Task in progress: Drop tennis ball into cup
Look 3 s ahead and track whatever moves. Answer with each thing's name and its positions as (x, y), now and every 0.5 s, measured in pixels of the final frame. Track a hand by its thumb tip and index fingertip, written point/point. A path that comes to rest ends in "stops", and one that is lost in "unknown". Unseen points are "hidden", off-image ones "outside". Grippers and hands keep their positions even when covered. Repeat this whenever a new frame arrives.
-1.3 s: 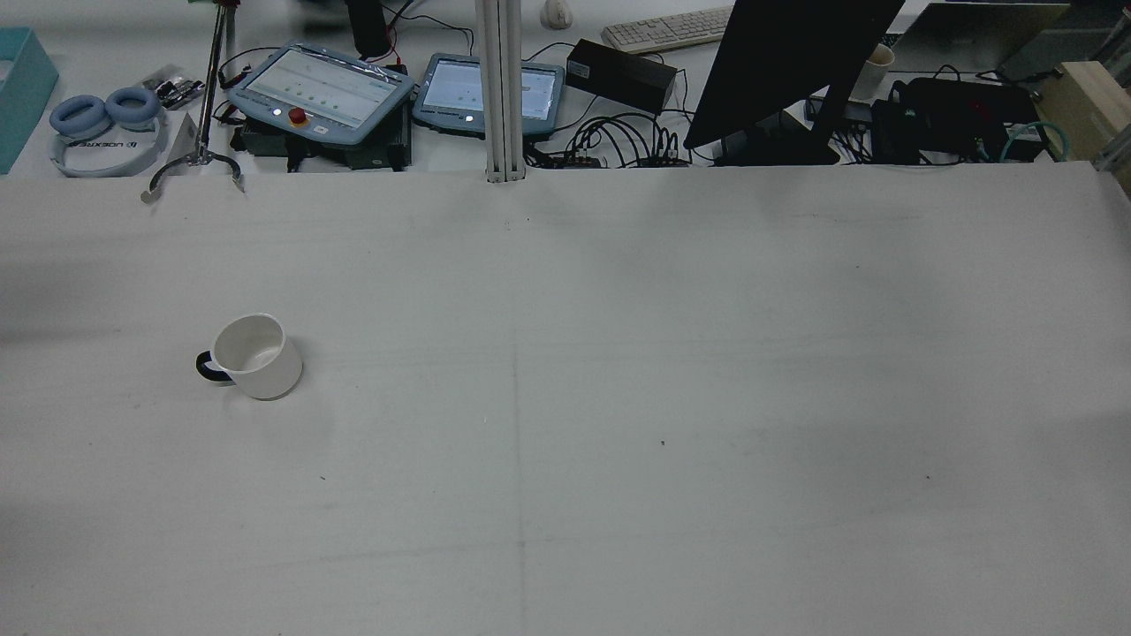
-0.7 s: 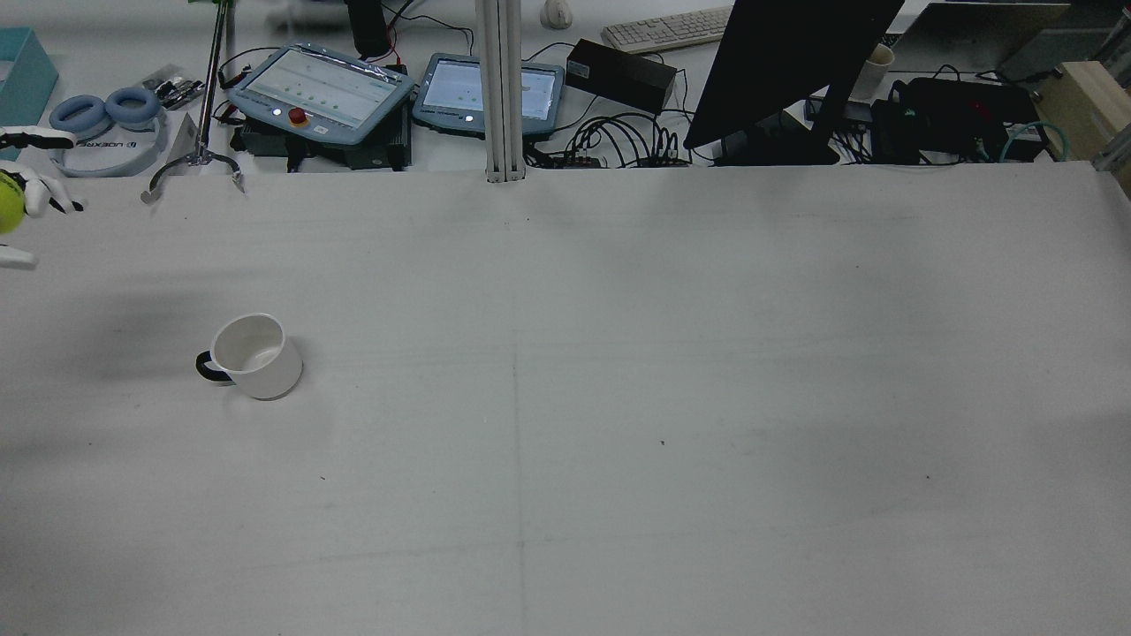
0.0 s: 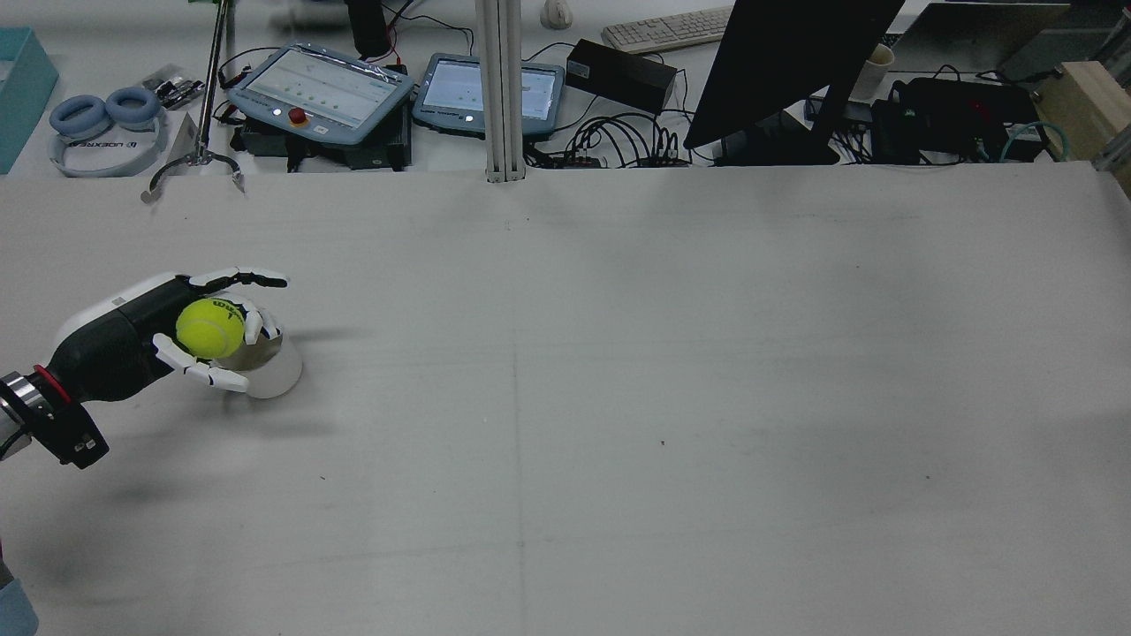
yellow tennis ball: (210, 329) (244, 313) (244, 313) (244, 314) (245, 317) (251, 340) (256, 357)
robot hand: (247, 385)/(286, 283) (278, 363)/(315, 267) (261, 335)/(299, 245) (244, 306)/(283, 224) (223, 272)/(260, 200) (164, 198)/(186, 152) (122, 145)/(133, 118)

